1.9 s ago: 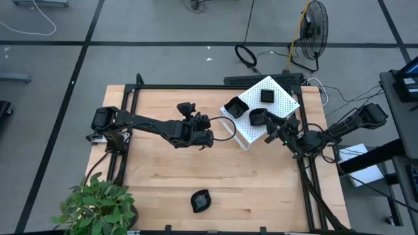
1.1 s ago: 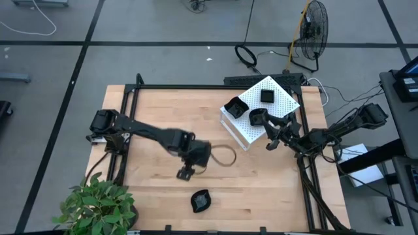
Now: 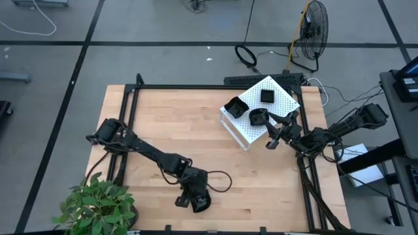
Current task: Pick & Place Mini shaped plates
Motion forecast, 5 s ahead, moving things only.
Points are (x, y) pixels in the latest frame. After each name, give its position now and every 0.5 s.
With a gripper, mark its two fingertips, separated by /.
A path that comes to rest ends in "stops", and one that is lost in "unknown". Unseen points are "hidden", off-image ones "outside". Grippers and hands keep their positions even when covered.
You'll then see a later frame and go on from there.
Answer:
black leaf-shaped mini plate: (201, 201) (194, 187) (196, 178) (198, 170) (201, 168) (202, 169) (206, 161) (219, 140) (227, 125) stops
robot's left gripper: (197, 197)/(195, 202) (192, 188)/(192, 189) (192, 164)/(192, 164) (191, 162)/(192, 168) (204, 160)/(202, 167) (202, 159)/(200, 166) (200, 166)/(200, 167) (218, 124)/(219, 124) (224, 119)/(224, 119) stops
robot's right gripper: (265, 118)/(269, 113) (265, 118)/(268, 113) (264, 118)/(268, 113) (264, 118)/(268, 113) (263, 120)/(266, 115) (262, 121)/(265, 116) (261, 122)/(264, 117) (253, 130)/(255, 124) (239, 128)/(243, 121) (231, 135)/(235, 126) (232, 131)/(234, 126)

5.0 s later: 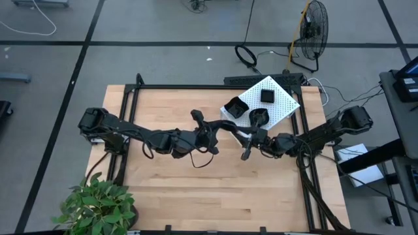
black leaf-shaped mini plate: (226, 125) (232, 127) (243, 127) (259, 120) (263, 119) (263, 120) (263, 114) (260, 114) stops
robot's left gripper: (223, 119)/(223, 120) (227, 131)/(229, 137) (207, 131)/(214, 142) (196, 131)/(203, 139) (197, 132)/(203, 139) (197, 132)/(204, 140) (197, 132)/(204, 139) (200, 131)/(206, 139) stops
robot's right gripper: (232, 131)/(234, 126) (235, 126)/(235, 126) (245, 125)/(245, 125) (264, 119)/(264, 119) (266, 121)/(266, 121) (265, 121)/(267, 120) (269, 117)/(272, 114) (269, 117)/(274, 113) (264, 124)/(270, 118) (251, 146)/(252, 138) (252, 127)/(255, 119)

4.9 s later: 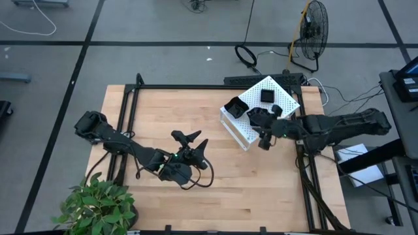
robot's left gripper: (202, 130)/(208, 138) (203, 131)/(209, 140) (203, 131)/(209, 139) (203, 131)/(209, 140) (203, 131)/(209, 140) (203, 131)/(209, 140) (203, 131)/(209, 140) (189, 140)/(195, 150) (177, 143)/(180, 153) (175, 144)/(174, 153) (168, 141)/(167, 150)
robot's right gripper: (252, 128)/(256, 121) (253, 121)/(256, 113) (255, 117)/(255, 116) (257, 116)/(257, 116) (263, 127)/(263, 127) (261, 122)/(261, 122) (261, 123)/(261, 121) (265, 119)/(266, 118) (282, 121)/(282, 119) (288, 122)/(288, 120) (283, 124)/(283, 123)

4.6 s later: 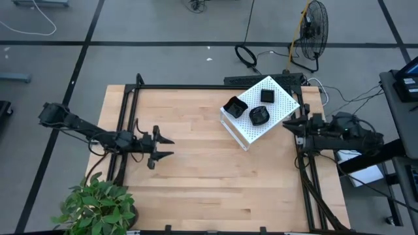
robot's left gripper: (175, 144)/(174, 153) (166, 140)/(165, 149) (163, 137)/(162, 146) stops
robot's right gripper: (284, 123)/(284, 122) (281, 125)/(281, 123) (265, 131)/(265, 130) (261, 136)/(261, 134) stops

